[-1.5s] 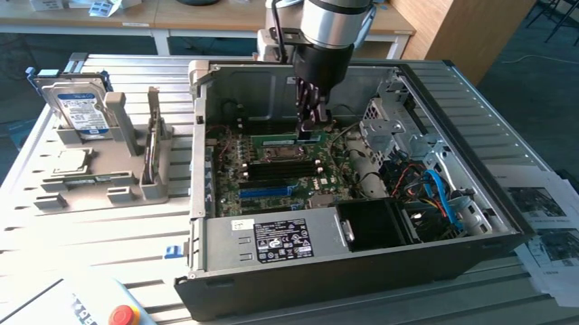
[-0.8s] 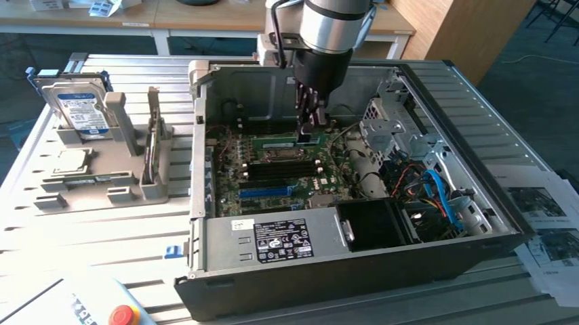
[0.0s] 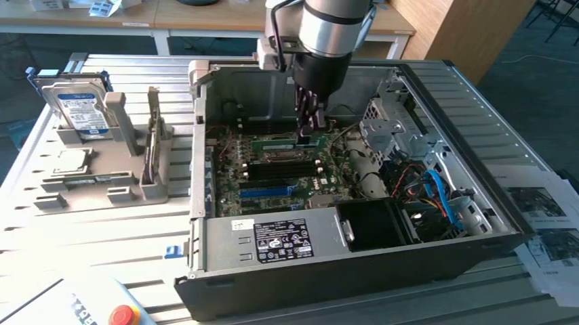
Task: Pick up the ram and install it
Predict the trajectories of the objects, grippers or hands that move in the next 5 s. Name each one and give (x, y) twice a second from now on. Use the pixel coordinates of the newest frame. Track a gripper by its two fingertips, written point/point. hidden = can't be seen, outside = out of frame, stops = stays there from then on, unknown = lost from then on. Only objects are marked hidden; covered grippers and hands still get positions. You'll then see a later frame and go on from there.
green RAM stick: (288, 144) (288, 145) (288, 147) (288, 148) (287, 149) (286, 151) (286, 153) (285, 156) (285, 158) stops
gripper: (307, 159)/(307, 160) (307, 160)/(307, 161) (306, 162)/(307, 162) (306, 163)/(306, 164) (306, 165)/(306, 166) (306, 167)/(306, 168) (305, 169)/(305, 170) (305, 172)/(305, 172) (305, 174)/(305, 175) stops

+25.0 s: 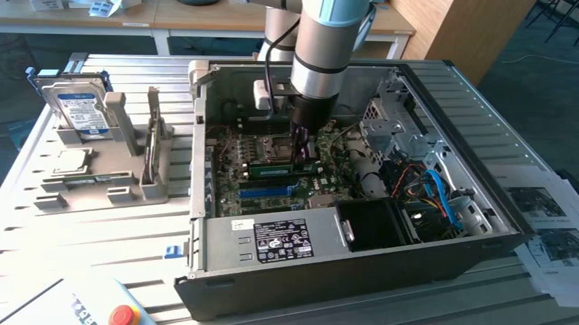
gripper: (302, 183)/(303, 189) (302, 183)/(303, 189) (303, 182)/(303, 189) (303, 179)/(303, 186) (304, 175)/(304, 181) (304, 171)/(305, 177) (305, 167)/(305, 173) (305, 162)/(306, 168) (306, 158)/(307, 164) (307, 153)/(307, 160) (307, 148)/(308, 155)

